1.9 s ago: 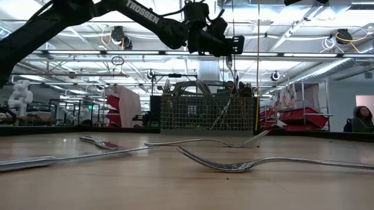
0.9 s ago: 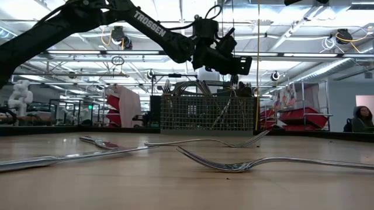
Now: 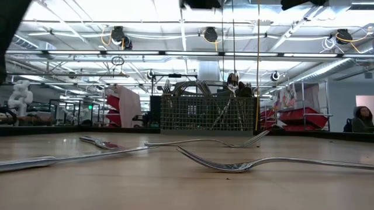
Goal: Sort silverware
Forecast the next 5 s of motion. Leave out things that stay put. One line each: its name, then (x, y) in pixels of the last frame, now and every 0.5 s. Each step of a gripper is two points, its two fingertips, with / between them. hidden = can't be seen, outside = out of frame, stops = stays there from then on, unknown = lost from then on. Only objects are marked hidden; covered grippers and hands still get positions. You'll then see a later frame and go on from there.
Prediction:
silver fork: (209, 141) (209, 141) (209, 141) (209, 141) (209, 141) (199, 140) (187, 135) (183, 114) (187, 79) (193, 50) (199, 43)
robot's left gripper: (213, 7)/(220, 5) outside (118, 7)/outside (104, 22)/(106, 4) (104, 23)/(105, 6) (105, 27)/(107, 11) (103, 32)/(105, 19) (106, 41)/(108, 28) (108, 42)/(111, 30) (112, 41)/(116, 30) (114, 41)/(118, 31)
robot's right gripper: (280, 4)/(281, 8) (261, 54)/(264, 57) (270, 90)/(276, 95) (266, 107)/(284, 121) (251, 121)/(269, 134) (254, 142)/(262, 147) (245, 139)/(245, 139) (230, 97)/(230, 97) (224, 56)/(224, 56) (218, 31)/(218, 31) (223, 26)/(223, 26)

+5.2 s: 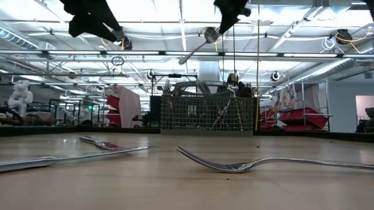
silver fork: (200, 46) (191, 64) (188, 76) (184, 76) (181, 87) (176, 102) (174, 105) stops
robot's left gripper: (116, 39)/(120, 29) (118, 39)/(123, 28) (118, 39)/(123, 29) (119, 41)/(125, 32) (118, 44)/(124, 36) (117, 46)/(123, 38) (117, 46)/(123, 38) (117, 47)/(122, 39) (114, 77)/(110, 72) (101, 113)/(88, 111) (103, 140)/(85, 143)
robot's right gripper: (220, 33)/(220, 33) (209, 49)/(209, 49) (206, 62)/(206, 62) (201, 59)/(201, 59) (193, 68)/(193, 68) (189, 79)/(189, 79) (185, 81)/(183, 79) (185, 52)/(185, 47) outside/(222, 2) outside outside

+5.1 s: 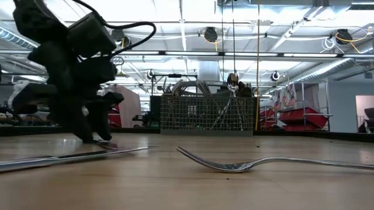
silver table knife: (101, 143) (147, 142) (152, 139) (152, 139) (152, 139) (152, 139) (153, 139) (158, 139) (164, 138) stops
robot's left gripper: (102, 148)/(86, 152) (123, 150)/(122, 150) (141, 134)/(141, 134) (140, 114)/(140, 114) (113, 121)/(113, 121) (106, 129)/(106, 129) (107, 131)/(107, 131) (108, 141)/(108, 141) (108, 145)/(108, 145) stops
robot's right gripper: outside outside (239, 7)/(239, 16) (222, 65)/(224, 79) (218, 63)/(219, 76) (216, 64)/(218, 77) (216, 65)/(218, 78) (218, 75)/(223, 86) (214, 112)/(228, 125) (214, 123)/(230, 136) (205, 129)/(221, 143)

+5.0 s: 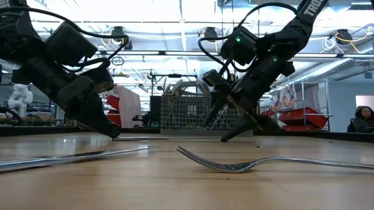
silver table knife: (165, 138) (165, 138) (166, 138) (161, 138) (157, 138) (151, 136) (141, 129) (138, 128) (133, 130) (131, 130) (130, 130)
robot's left gripper: (110, 144)/(110, 144) (113, 142)/(113, 142) (115, 140)/(115, 140) (115, 142)/(115, 142) (118, 142)/(118, 142) (124, 138)/(125, 133) (138, 132)/(140, 121) (146, 125)/(145, 121) (159, 124)/(159, 123) stops
robot's right gripper: (205, 129)/(221, 143) (203, 127)/(219, 142) (203, 127)/(219, 142) (203, 134)/(214, 145) (206, 137)/(206, 138) (203, 135)/(203, 135) (191, 120)/(191, 120) (189, 118)/(189, 118) stops

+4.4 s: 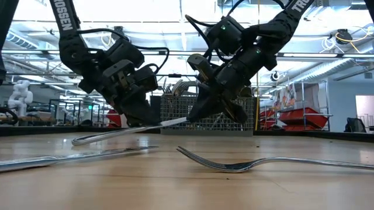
silver table knife: (131, 131) (130, 130) (129, 129) (132, 128) (150, 120) (165, 137) (167, 137) (168, 137) (168, 137) (168, 137) (171, 137)
robot's left gripper: (159, 123)/(158, 121) (159, 123)/(159, 123) (159, 126)/(159, 116) (162, 121)/(162, 120) (171, 109)/(171, 109) (166, 125)/(166, 125) (155, 114)/(156, 114) (139, 129)/(139, 129) (133, 134)/(133, 134) (141, 119)/(141, 119) (139, 129)/(139, 129)
robot's right gripper: (188, 117)/(188, 117) (188, 117)/(188, 117) (185, 113)/(185, 113) (186, 114)/(186, 114) (176, 99)/(180, 105) (186, 96)/(193, 105) (190, 116)/(195, 121) stops

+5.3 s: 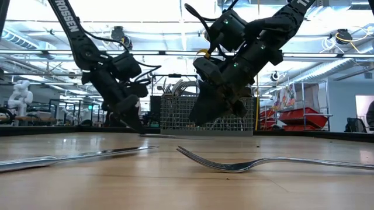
silver table knife: (175, 137) (180, 137) (183, 137) (185, 137) (189, 137) (189, 137) (189, 137) (182, 136) (174, 134) (171, 133) (168, 133)
robot's left gripper: (140, 140)/(140, 140) (141, 142)/(141, 142) (141, 142)/(141, 142) (143, 142)/(143, 142) (146, 143)/(146, 143) (146, 143)/(146, 143) (147, 143)/(147, 143) (152, 146)/(152, 146) (155, 142)/(156, 141) (173, 121)/(176, 113) (173, 118)/(175, 108)
robot's right gripper: (190, 117)/(195, 121) (223, 113)/(230, 116) (230, 132)/(248, 138) (216, 129)/(233, 139) (220, 134)/(238, 143) (219, 134)/(238, 144) (212, 129)/(230, 141) (220, 135)/(225, 138) (217, 132)/(217, 132) (216, 132)/(216, 132) (207, 124)/(207, 124)

